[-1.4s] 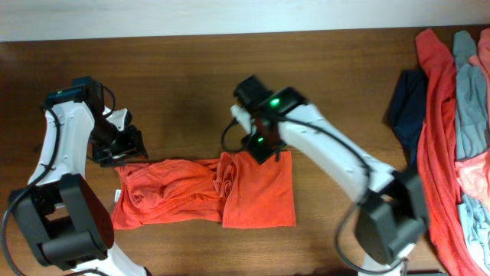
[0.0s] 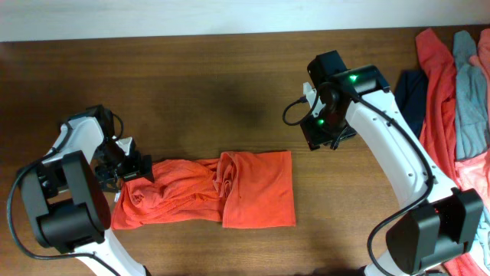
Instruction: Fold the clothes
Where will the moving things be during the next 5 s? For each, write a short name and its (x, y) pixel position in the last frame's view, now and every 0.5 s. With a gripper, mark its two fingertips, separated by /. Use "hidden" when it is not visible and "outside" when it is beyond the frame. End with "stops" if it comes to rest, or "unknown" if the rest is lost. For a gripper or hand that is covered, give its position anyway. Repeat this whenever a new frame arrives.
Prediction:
red T-shirt with white logo: (208, 191) (189, 184) (171, 176) (161, 171) (186, 173) (191, 177) (191, 179) (190, 175) (188, 175) stops
robot's left gripper: (121, 192)/(154, 182) (143, 188)/(146, 187) (105, 169)/(108, 167) (108, 141)/(111, 140) (166, 135)/(170, 135) (182, 139)/(193, 140) (187, 153)/(205, 159) (144, 128)/(164, 125) (124, 131)/(145, 124) (114, 134)/(135, 125) (114, 134)/(135, 125)
robot's right gripper: (310, 144)/(330, 138) (310, 144)/(330, 138) (310, 144)/(330, 138) (310, 146)/(330, 139) (311, 146)/(331, 140) (310, 146)/(331, 140) (309, 147)/(332, 139) (268, 148)/(289, 137) (210, 184)/(227, 160) (184, 185)/(204, 163) (206, 183)/(206, 183)

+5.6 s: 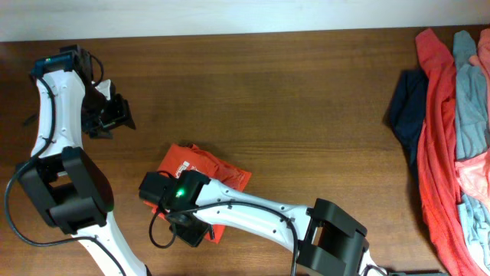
red T-shirt with white logo: (195, 192) (195, 192) (195, 192) (195, 192) (195, 192) (195, 192) (195, 192) (196, 192) (201, 191) (206, 191) (206, 191)
robot's left gripper: (115, 137)/(135, 128) (116, 139)/(137, 131) (116, 139)/(137, 131) (116, 139)/(137, 131) (116, 141)/(137, 132) (124, 140)/(144, 132) (166, 124)/(186, 124) (173, 150)/(192, 150) (170, 181)/(184, 179) (169, 181)/(185, 178) (165, 137)/(189, 135)
robot's right gripper: (192, 237)/(203, 223) (184, 221)/(198, 203) (196, 222)/(196, 222) (213, 239)/(215, 236) (239, 225)/(243, 221) (226, 209)/(235, 201) (224, 184)/(228, 183) (223, 195)/(227, 194) (235, 184)/(240, 181) (261, 159)/(268, 154) (241, 157)/(249, 151)

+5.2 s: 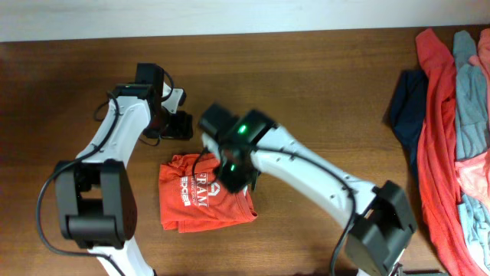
red T-shirt with white logo: (206, 191) (206, 191) (212, 189) (220, 186) (219, 186) (218, 186) (213, 184) (206, 180) stops
robot's left gripper: (169, 133)/(192, 134) (179, 156)/(196, 157) (181, 181)/(188, 181) (190, 184)/(196, 183) (183, 166)/(202, 165) (189, 156)/(209, 159) (183, 158)/(203, 159) (183, 163)/(200, 164) (176, 173)/(191, 174) (181, 176)/(189, 176) (182, 178)/(190, 178)
robot's right gripper: (230, 187)/(238, 180) (237, 231)/(244, 224) (250, 194)/(259, 189) (247, 187)/(259, 179) (249, 188)/(260, 182) (265, 208)/(278, 203) (240, 179)/(253, 172) (246, 180)/(260, 171) (233, 184)/(246, 180) (231, 199)/(242, 195) (224, 201)/(231, 199)

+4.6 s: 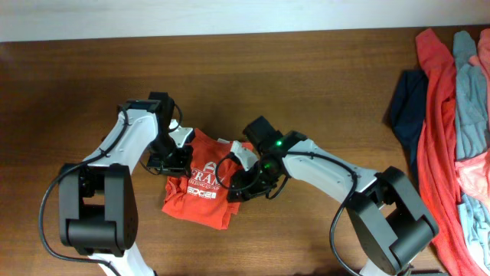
red T-shirt with white logo: (206, 180) (206, 180) (206, 180) (209, 179) (213, 177) stops
robot's left gripper: (181, 177)/(190, 177) (182, 178)/(190, 178) (182, 178)/(190, 178) (186, 178)/(186, 178) (177, 175)/(177, 175) (169, 179)/(178, 179) (169, 187)/(177, 187) (163, 173)/(183, 172) (177, 176)/(198, 176) (176, 183)/(198, 183) (191, 183)/(196, 183)
robot's right gripper: (228, 201)/(239, 197) (223, 201)/(230, 198) (225, 203)/(235, 201) (230, 200)/(231, 200) (247, 197)/(247, 197) (250, 197)/(250, 197) (252, 198)/(253, 198) (252, 198)/(253, 198) (250, 199)/(257, 197) stops

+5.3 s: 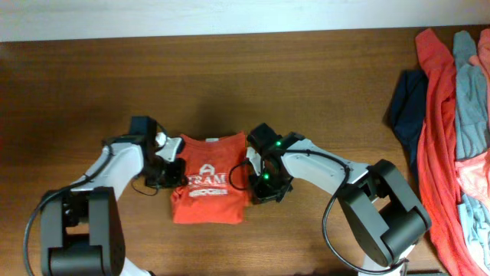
red T-shirt with white logo: (211, 179) (142, 148) (98, 135) (86, 133) stops
robot's left gripper: (184, 182)/(185, 182) (99, 135)/(100, 135) (70, 142)/(72, 141) (24, 154)/(61, 140) (63, 103)/(97, 89) (116, 94)/(151, 90) (123, 111)/(157, 106) (122, 116)/(165, 122) (127, 168)/(171, 178) stops
robot's right gripper: (254, 203)/(261, 201) (270, 168)/(278, 166) (276, 171)/(284, 169) (276, 171)/(284, 169) (267, 172)/(294, 164) (285, 127)/(318, 126) (317, 131)/(352, 135) (337, 138)/(377, 138) (344, 188)/(385, 186) (344, 191)/(385, 189) (344, 189)/(385, 183)

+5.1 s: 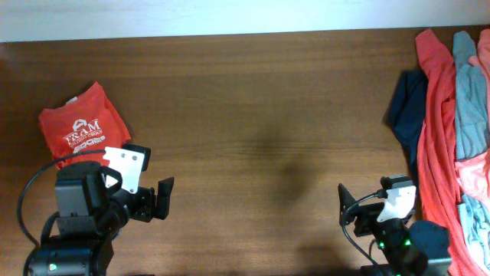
robot's left gripper: (128, 171)/(171, 180) (128, 171)/(171, 180) (128, 171)/(171, 180) (128, 171)/(171, 180) (127, 171)/(171, 181) (123, 189)/(168, 197) (131, 172)/(175, 181) (136, 168)/(179, 177) (140, 170)/(181, 180) stops
robot's right gripper: (341, 186)/(381, 179) (334, 168)/(373, 159) (335, 170)/(373, 164) stops

